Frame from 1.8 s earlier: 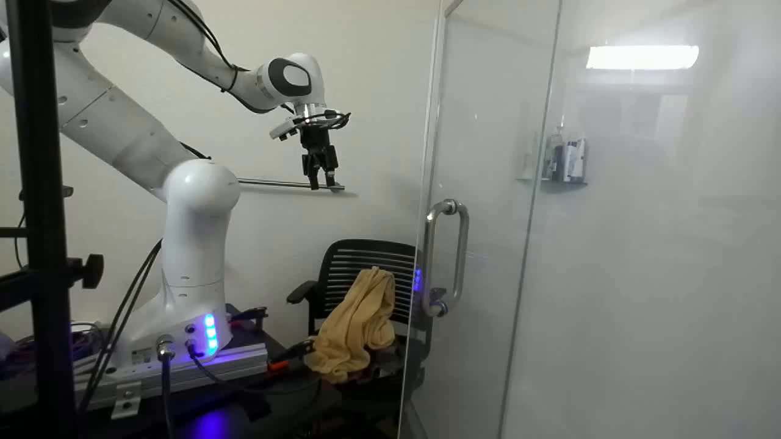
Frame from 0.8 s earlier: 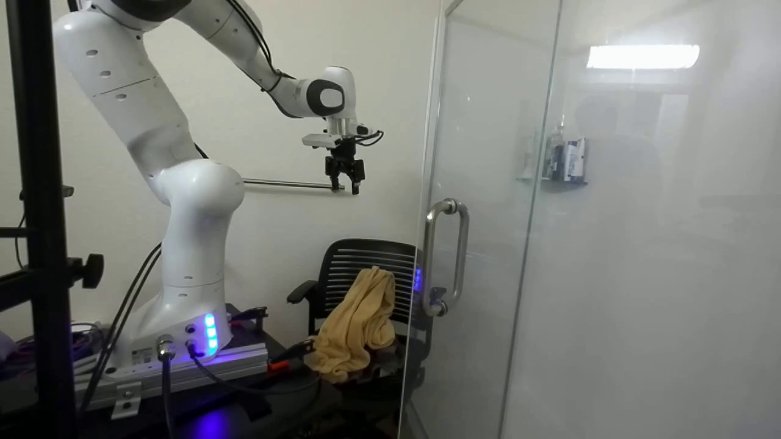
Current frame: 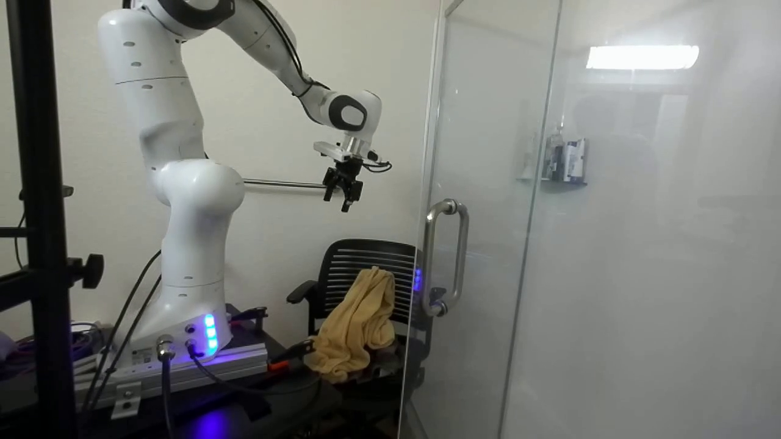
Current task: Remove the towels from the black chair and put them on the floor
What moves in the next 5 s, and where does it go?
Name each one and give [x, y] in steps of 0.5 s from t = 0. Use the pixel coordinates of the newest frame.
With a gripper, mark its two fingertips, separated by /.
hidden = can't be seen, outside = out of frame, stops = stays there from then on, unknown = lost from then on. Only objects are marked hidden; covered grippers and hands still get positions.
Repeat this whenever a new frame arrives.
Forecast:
gripper: [345, 211]/[328, 201] [330, 247]/[316, 234] [341, 277]/[324, 267] [349, 278]/[332, 271] [364, 281]/[348, 274] [365, 291]/[351, 281] [366, 296]/[352, 285] [368, 306]/[354, 295] [365, 301]/[359, 296] [365, 298]/[364, 298] [362, 272]/[362, 272]

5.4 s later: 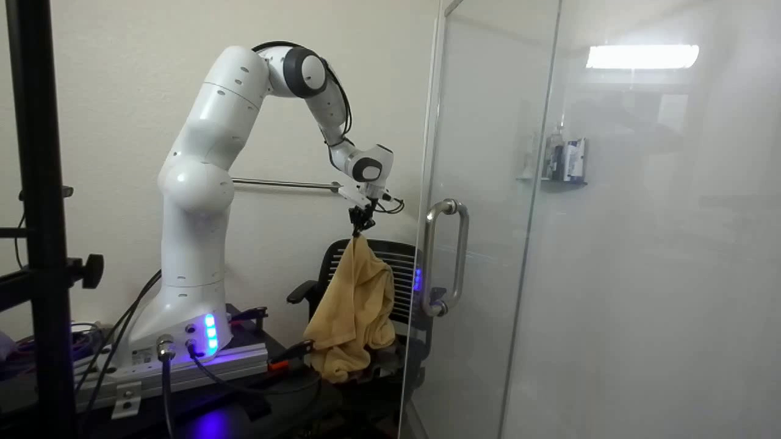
yellow towel: [353, 312] [344, 292] [327, 263] [302, 240] [293, 229] [287, 233] [286, 246] [285, 258] [289, 275] [300, 300] [300, 315]
gripper: [356, 236]/[355, 236] [340, 192]/[339, 192] [312, 151]/[312, 151] [279, 115]/[278, 115] [271, 94]/[271, 94] [266, 97]/[266, 97] [271, 124]/[270, 124] [270, 158]/[269, 158] [267, 168]/[266, 167] [288, 193]/[286, 191] [299, 206]/[291, 199]

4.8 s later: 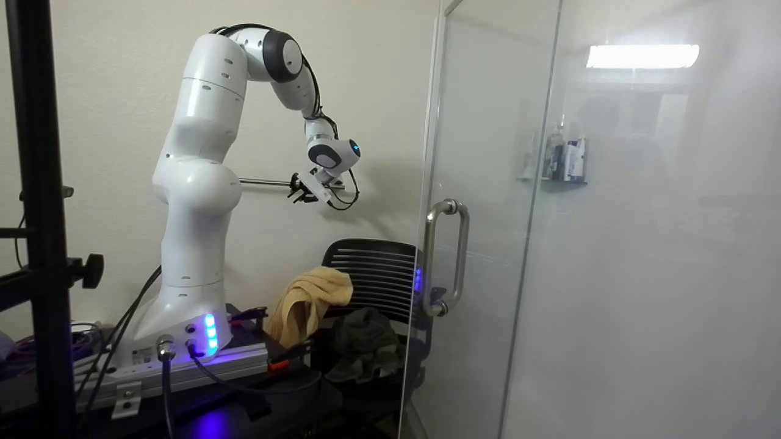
gripper: [295, 202]/[290, 197] [310, 216]/[296, 205] [305, 244]/[290, 230] [306, 274]/[292, 260] [344, 284]/[333, 271] [353, 290]/[342, 274] [330, 289]/[320, 271] [332, 312]/[322, 295] [341, 326]/[325, 313] [362, 317]/[343, 312] [368, 321]/[348, 316]

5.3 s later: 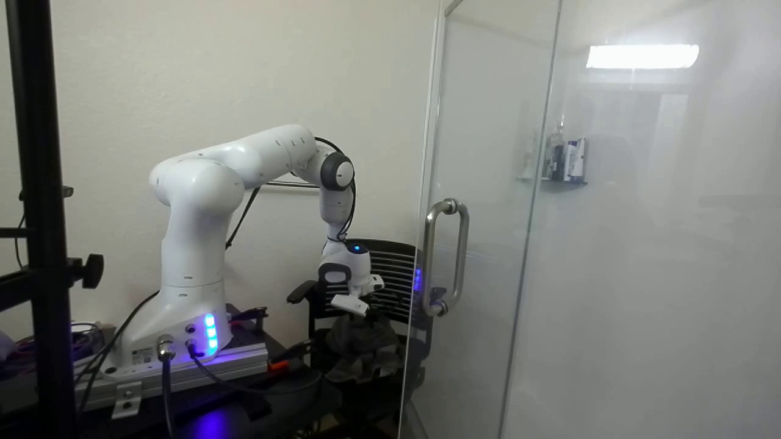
dark grey towel: [362, 340] [362, 340] [362, 340] [362, 325] [361, 310] [352, 285] [321, 244] hidden hidden hidden hidden
gripper: [371, 325]/[352, 319] [368, 322]/[358, 318] [361, 321]/[361, 321] [358, 292]/[358, 292] [358, 250]/[357, 249] [348, 217]/[347, 217] [309, 184]/[309, 184] [266, 173]/[265, 173] [278, 180]/[274, 178] [285, 187]/[276, 182] [303, 217]/[297, 205]

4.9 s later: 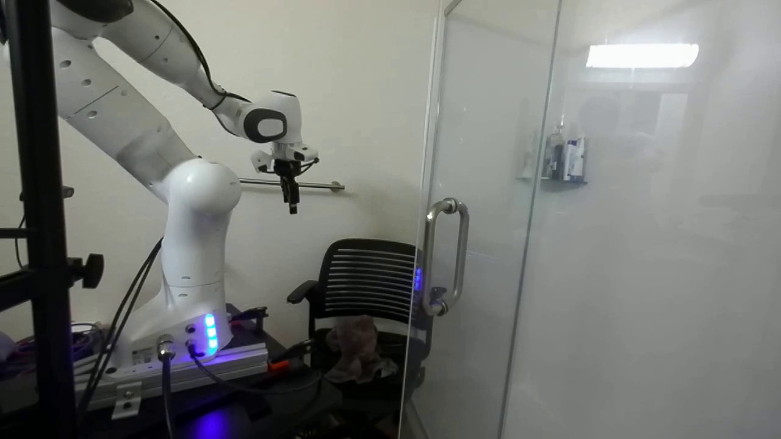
gripper: [294, 212]/[288, 201] [322, 240]/[322, 224] [332, 265]/[332, 246] [331, 272]/[331, 254] [319, 319]/[318, 302] [343, 333]/[334, 321] [354, 340]/[340, 330] [354, 331]/[335, 327] [366, 328]/[347, 326] [365, 327]/[347, 323] [356, 333]/[344, 330]

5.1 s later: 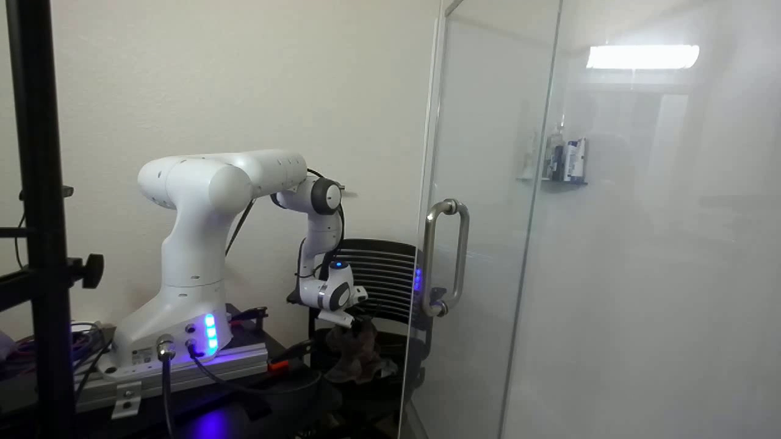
brown towel: [358, 351] [357, 347] [357, 342] [354, 321] [351, 290] [347, 265] [337, 266] [330, 267] [327, 269] [323, 277] [318, 287]
gripper: [355, 333]/[344, 330] [349, 332]/[348, 332] [351, 313]/[350, 313] [364, 269]/[363, 269] [357, 223]/[356, 224] [344, 205]/[344, 205] [321, 223]/[320, 223] [303, 221]/[302, 221] [295, 228]/[294, 229] [290, 241]/[288, 241] [283, 255]/[282, 255]

